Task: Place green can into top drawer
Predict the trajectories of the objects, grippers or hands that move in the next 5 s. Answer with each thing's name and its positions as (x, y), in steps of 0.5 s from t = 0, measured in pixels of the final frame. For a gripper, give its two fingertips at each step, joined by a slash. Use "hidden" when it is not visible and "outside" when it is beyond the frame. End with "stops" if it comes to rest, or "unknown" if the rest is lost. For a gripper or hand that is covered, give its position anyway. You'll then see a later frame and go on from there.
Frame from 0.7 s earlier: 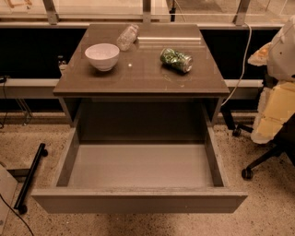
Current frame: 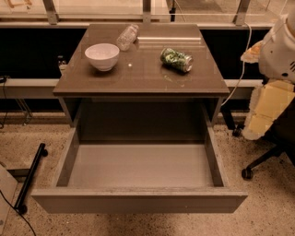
robot gripper with yellow fingers: (248, 136)/(242, 59) (229, 122)/(232, 52) (221, 105)/(227, 43) (215, 94)/(225, 38) (202, 89)/(219, 43) (189, 83)/(210, 46) (182, 79)/(202, 47) (175, 74)/(193, 48) (169, 74)/(186, 49) (167, 75)/(180, 53) (171, 74)/(179, 56)

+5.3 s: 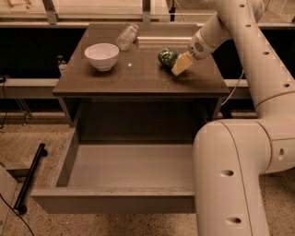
green can: (173, 60) (172, 57) (165, 61) (155, 70) (146, 79) (139, 112) (139, 134) (143, 150) (147, 157) (152, 156) (153, 156)
robot gripper with yellow fingers: (174, 73)/(180, 57) (173, 69)/(178, 53) (168, 76)/(174, 59) (161, 88)/(167, 69) (154, 100)/(161, 80) (149, 132)/(156, 113) (148, 152)/(155, 134) (149, 167)/(155, 149) (150, 172)/(156, 154) (152, 173)/(159, 155) (151, 175)/(161, 153)

